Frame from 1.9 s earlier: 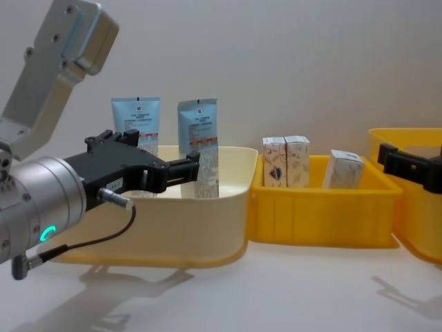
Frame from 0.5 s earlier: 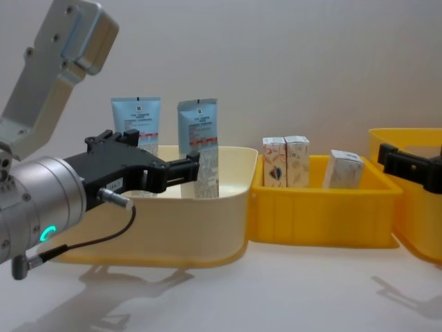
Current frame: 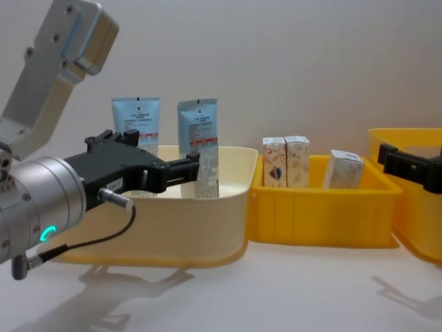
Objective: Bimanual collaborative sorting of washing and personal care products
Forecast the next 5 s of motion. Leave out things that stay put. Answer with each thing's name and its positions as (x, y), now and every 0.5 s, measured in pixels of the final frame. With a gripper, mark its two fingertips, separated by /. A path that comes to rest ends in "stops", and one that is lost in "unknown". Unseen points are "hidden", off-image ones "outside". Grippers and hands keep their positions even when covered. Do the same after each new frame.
right gripper: (383, 155)/(441, 154) (373, 135)/(439, 133) (347, 146)/(415, 146) (321, 158)/(391, 158) (307, 159)/(378, 161) (312, 147)/(382, 148) (313, 138)/(383, 140) (320, 142)/(387, 144) (312, 140)/(377, 143) (300, 144)/(365, 147) (295, 142)/(358, 146)

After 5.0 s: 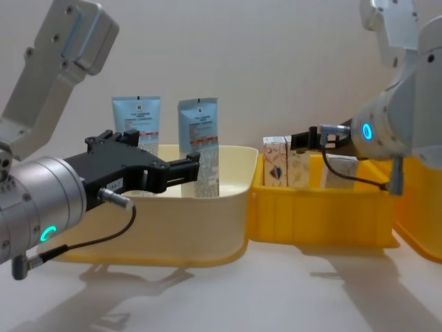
white patterned soap box: (337, 190) (337, 190) (334, 190) (332, 190) (331, 190) (329, 177) (329, 126) (355, 62) (403, 45) hidden hidden
right gripper: (295, 142)/(358, 146) (294, 158)/(356, 161) (303, 165)/(354, 166) (306, 165)/(351, 167) (310, 166)/(348, 167) (310, 153)/(347, 155) (314, 101)/(350, 102) (345, 35)/(381, 37) (394, 20)/(425, 22) (418, 58)/(441, 59) (427, 104)/(441, 105)

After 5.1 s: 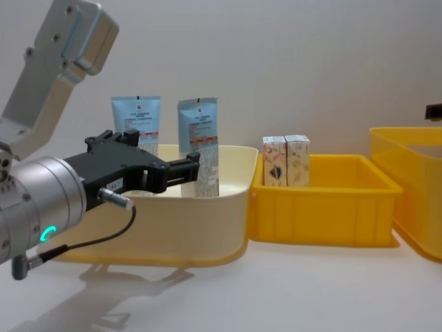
left gripper: (133, 138)/(195, 166) (133, 138)/(195, 166) (133, 138)/(195, 166) (133, 126)/(195, 154) (133, 112)/(194, 138) (133, 98)/(193, 123) (127, 90)/(181, 109) (126, 86)/(174, 101) (144, 99)/(186, 114) (153, 106)/(193, 120) (160, 112)/(198, 126)

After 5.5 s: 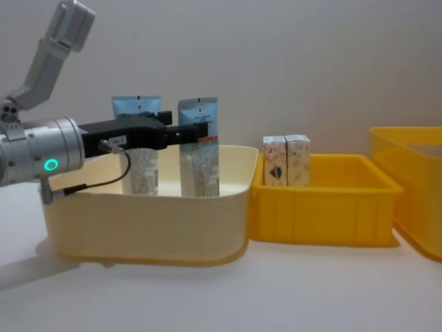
blue and white cleanser tube: (200, 163) (197, 163) (195, 163) (193, 163) (193, 163) (196, 161) (200, 152) (206, 111) (210, 53) (210, 27) (213, 22)
left gripper: (168, 118)/(204, 131) (174, 120)/(199, 129) (180, 122)/(194, 128) (184, 123)/(191, 127) (184, 123)/(191, 127) (189, 121)/(196, 124) (193, 112)/(201, 114) (197, 72)/(204, 74) (200, 9)/(207, 9) (199, 0)/(207, 0) (199, 0)/(207, 0)

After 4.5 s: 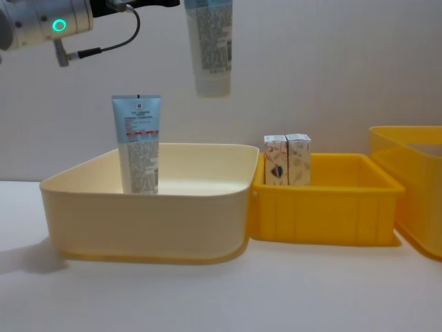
blue and white cleanser tube: (210, 27) (213, 22) (221, 24) (227, 27) (232, 32) (235, 36) (237, 38) (239, 39) (243, 38) (251, 35) (257, 32)
left gripper: (199, 0)/(207, 0) (199, 0)/(207, 0) (204, 0)/(212, 0) (209, 0)/(216, 0) (213, 0)/(221, 0) (216, 0)/(224, 0) (218, 0)/(226, 0) (220, 0)/(228, 0) (224, 0)/(231, 0) (232, 0)/(239, 0) (238, 0)/(246, 0)
right gripper: outside (407, 3)/(441, 0) (376, 7)/(414, 7) (323, 28)/(350, 27) (276, 54)/(296, 50) (254, 63)/(272, 59) (248, 61)/(264, 58) (242, 67)/(258, 63) (236, 71)/(251, 67) (228, 75)/(243, 70) (224, 76)/(238, 71)

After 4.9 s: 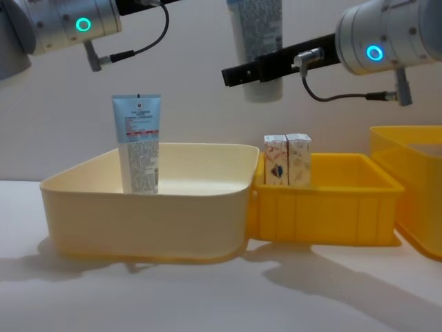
blue and white cleanser tube: (258, 32) (256, 31) (254, 31) (252, 31) (251, 31) (251, 31) (251, 31) (251, 31) (252, 32) (288, 25) (339, 17)
left gripper: (238, 0)/(246, 0) (239, 0)/(246, 0) (238, 0)/(245, 0) (235, 0)/(243, 0) (235, 0)/(242, 0) (235, 0)/(242, 0) (235, 0)/(242, 0) (235, 0)/(242, 0) (222, 0)/(249, 0) (215, 0)/(251, 0) (211, 0)/(253, 0)
right gripper: (226, 77)/(240, 72) (218, 71)/(232, 66) (215, 66)/(228, 62) (219, 63)/(228, 60) (223, 62)/(229, 59) (224, 61)/(229, 59) (224, 61)/(229, 59) (224, 61)/(229, 59) (225, 62)/(230, 60) (261, 55)/(268, 54) (311, 48)/(320, 47)

